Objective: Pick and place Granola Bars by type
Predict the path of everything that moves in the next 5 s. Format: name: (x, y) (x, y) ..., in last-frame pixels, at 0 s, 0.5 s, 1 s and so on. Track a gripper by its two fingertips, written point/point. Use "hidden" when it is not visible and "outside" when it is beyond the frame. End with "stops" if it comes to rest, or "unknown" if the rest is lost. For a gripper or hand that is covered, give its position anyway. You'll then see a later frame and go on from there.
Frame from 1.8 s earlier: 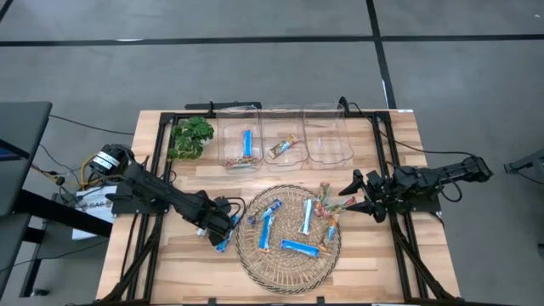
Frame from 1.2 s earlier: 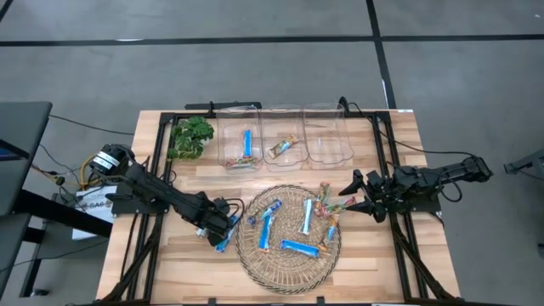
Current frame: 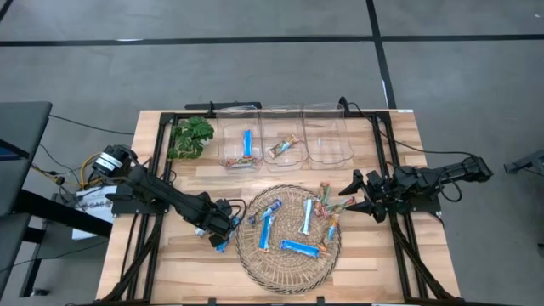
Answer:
light blue and green granola bar: (206, 224) hidden hidden (264, 163) (278, 142) (283, 133) (286, 144) (287, 150) stops
robot's left gripper: (217, 220)/(218, 222) (234, 206)/(236, 208) (258, 180)/(260, 182) (267, 155)/(269, 158) (288, 132)/(289, 134) (287, 128)/(288, 131) (286, 128)/(290, 136) (283, 139)/(286, 148) (259, 168)/(261, 176) (228, 204)/(231, 211) (215, 221)/(219, 228)

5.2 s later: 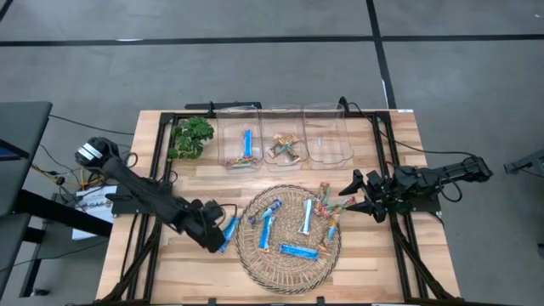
bright blue granola bar: (228, 234) (228, 234) (228, 234) (228, 234) (228, 233) (250, 224) (272, 205) (281, 179) (312, 141) (324, 133) (326, 135)
robot's left gripper: (217, 225)/(221, 232) (219, 231)/(224, 239) (220, 234)/(225, 243) (222, 236)/(228, 245) (224, 237)/(227, 242) (236, 240)/(237, 243) (269, 213)/(270, 216) (279, 188)/(280, 190) (308, 150)/(308, 152) (318, 139)/(318, 141) (320, 140)/(320, 144)

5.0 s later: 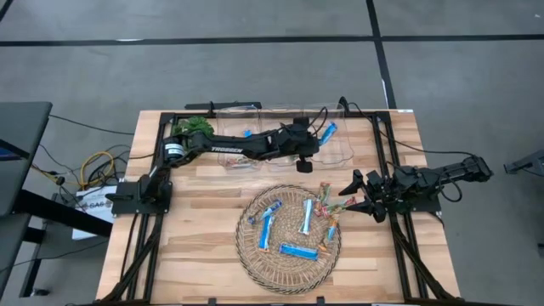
bright blue granola bar: (326, 135) (318, 152) stops
dark blue granola bar: (264, 212) (264, 212) (264, 212) (264, 212) hidden hidden hidden hidden (274, 212) (297, 196) (319, 174)
robot's left gripper: (320, 140)/(320, 144) (321, 135)/(323, 146) (326, 158)/(326, 170) (320, 199)/(317, 211) (294, 211)/(293, 223) (268, 203)/(272, 214) (260, 206)/(263, 216) (259, 208)/(262, 218) (261, 211)/(262, 213) (284, 200)/(284, 203) (319, 175)/(320, 178)

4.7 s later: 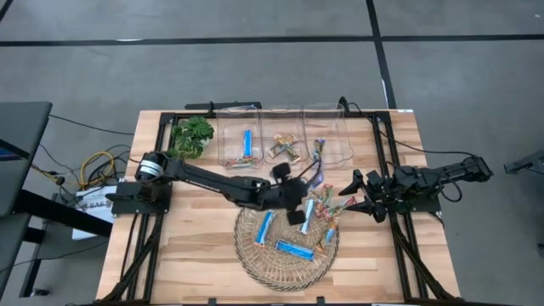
dark blue granola bar: (312, 184) (324, 167) (330, 140) (327, 147) (330, 155) stops
robot's left gripper: (305, 187)/(306, 190) (320, 170)/(321, 172) (327, 140)/(327, 142) (325, 136)/(327, 142) (323, 144)/(325, 154) (313, 165)/(315, 175) (271, 203)/(274, 212) (257, 219)/(263, 228) (261, 227)/(267, 234) stops

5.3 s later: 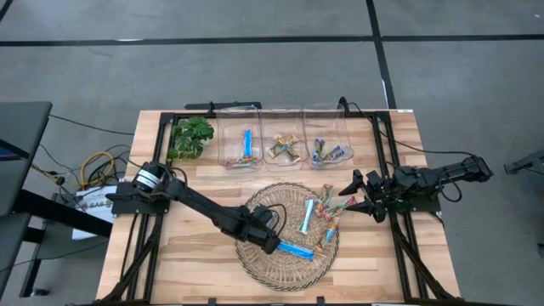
blue granola bar with orange end: (266, 227) (266, 227) (280, 217) (286, 188) (285, 149) (284, 146) (287, 161) stops
robot's left gripper: (263, 226)/(270, 232) (265, 226)/(269, 230) (282, 226)/(283, 228) (286, 189)/(288, 192) (283, 146)/(284, 148) (283, 142)/(286, 148) (286, 148)/(292, 158) (297, 202)/(296, 216) (288, 220)/(288, 234) (289, 229)/(284, 242) (291, 239)/(286, 251)

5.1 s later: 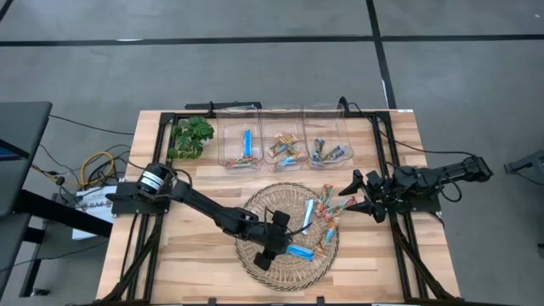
bright blue granola bar: (295, 250) (295, 249) (296, 249) (305, 234) (314, 219) (321, 200) (325, 174) (328, 149) (329, 141) (328, 144) (326, 148)
robot's left gripper: (292, 239)/(287, 251) (293, 244)/(288, 256) (294, 238)/(290, 251) (292, 243)/(289, 252) (301, 242)/(300, 244) (312, 181)/(312, 183) (317, 141)/(318, 142) (329, 143)/(329, 145) (321, 135)/(324, 144) (320, 154)/(321, 166) (304, 200)/(306, 212)

